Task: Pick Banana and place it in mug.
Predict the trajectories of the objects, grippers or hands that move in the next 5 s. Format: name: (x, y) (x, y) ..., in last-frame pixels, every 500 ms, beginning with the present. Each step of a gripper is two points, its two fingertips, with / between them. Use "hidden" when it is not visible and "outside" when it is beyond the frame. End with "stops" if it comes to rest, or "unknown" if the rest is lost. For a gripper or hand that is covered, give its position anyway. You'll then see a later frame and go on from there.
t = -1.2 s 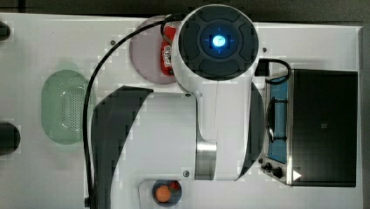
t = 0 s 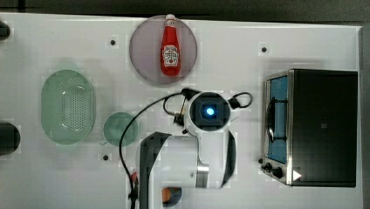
peeled yellow banana: (191, 114) hidden hidden hidden (190, 125) hidden hidden (118, 137) (120, 130) stops
gripper: (212, 131)/(185, 124) (205, 129)/(182, 135) (199, 129)/(181, 137) (199, 121)/(189, 125) (206, 132)/(196, 135) (206, 119)/(191, 125) (161, 124)/(146, 129) (124, 137)/(110, 139) (121, 135)/(108, 136) (128, 128)/(102, 130) (130, 124)/(102, 125)

